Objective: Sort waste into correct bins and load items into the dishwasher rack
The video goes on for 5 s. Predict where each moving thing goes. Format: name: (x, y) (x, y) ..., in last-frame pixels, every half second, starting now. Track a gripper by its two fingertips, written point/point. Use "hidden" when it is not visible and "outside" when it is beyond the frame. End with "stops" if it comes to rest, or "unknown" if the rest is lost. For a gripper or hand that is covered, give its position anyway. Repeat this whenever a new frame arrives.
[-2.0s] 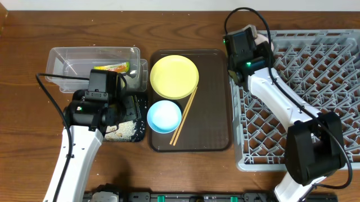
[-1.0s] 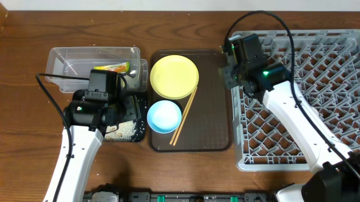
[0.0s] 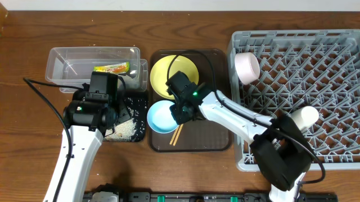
light blue bowl: (164, 117) (167, 114) (175, 108) (201, 84) (266, 50) (308, 49) (301, 56) (294, 62) (285, 75) (279, 84) (279, 83)
robot's right gripper: (177, 116)/(184, 113) (181, 116)/(182, 116) (183, 115)/(183, 115) (217, 75)/(217, 75) (303, 35)/(303, 35) (317, 44)/(317, 44) (307, 51)/(307, 51) (293, 55)/(298, 53) (276, 60)/(296, 56) (230, 62)/(249, 57) (191, 66)/(207, 60)

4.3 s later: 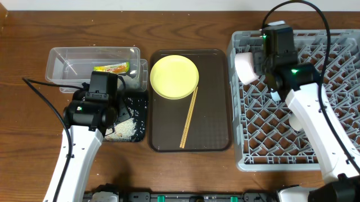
yellow plate: (174, 77) (174, 77) (174, 77) (175, 79) (178, 78) (217, 73) (265, 82) (287, 107) (278, 112) (272, 115) (272, 114)
robot's right gripper: (255, 56)/(278, 52) (195, 67)/(212, 60) (194, 73)/(205, 70) (198, 76)/(200, 76) (199, 74)/(199, 74) (238, 53)/(238, 53) (310, 74)/(310, 74) (316, 87)/(316, 87) (279, 89)/(291, 83) (262, 90)/(289, 85) (290, 86)/(329, 91)

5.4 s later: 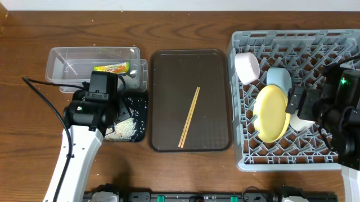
wooden chopstick: (191, 117) (191, 117) (191, 117) (191, 117) (191, 117) (191, 117) (193, 119) (196, 120) (199, 120) (202, 120) (203, 120)
robot's right gripper: (289, 91)/(327, 97) (283, 88)/(319, 92) (215, 94)/(241, 84) (189, 102)/(209, 97) (190, 111)/(205, 109) (190, 115)/(205, 114) (191, 115)/(207, 115) (195, 117)/(211, 117) (197, 117)/(208, 117) (204, 117)/(204, 117) (204, 116)/(204, 116)

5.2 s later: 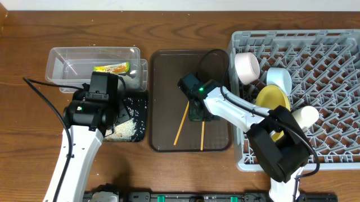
wooden chopstick: (203, 120) (204, 116) (244, 112) (248, 115) (245, 121) (244, 123) stops
wooden chopstick: (184, 115) (184, 115) (184, 115) (184, 115) (184, 115) (184, 115) (184, 115) (190, 117) (195, 118) (228, 107) (246, 113)
robot's right gripper: (204, 116)/(204, 116) (204, 110)/(204, 110) (243, 104)/(243, 104) (249, 108)/(249, 108) (243, 112)/(254, 111) (228, 88)/(241, 85) (180, 102)/(194, 98) (184, 116)/(192, 115) (195, 118)/(195, 118) (228, 104)/(228, 104) (246, 110)/(246, 110)

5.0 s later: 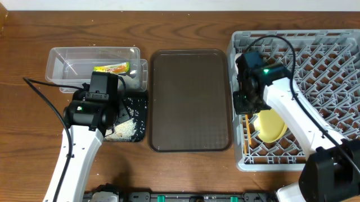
wooden chopstick: (246, 113) (245, 130) stops
robot's left gripper: (105, 118)/(123, 110) (104, 119)/(128, 111) (102, 124)/(127, 119) (100, 133)/(128, 127) stops
robot's right gripper: (246, 110)/(246, 110) (239, 103)/(256, 102) (250, 100)/(270, 99) (265, 121)/(300, 122) (267, 127)/(303, 128) (280, 109)/(317, 110) (276, 113)/(313, 113) (268, 114)/(300, 113) stops

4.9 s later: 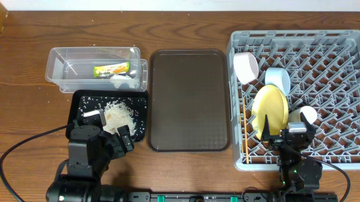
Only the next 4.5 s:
robot's left gripper: (101, 133)/(128, 127) (100, 134)/(128, 127) (96, 124)/(123, 120) (95, 117)/(123, 114) stops

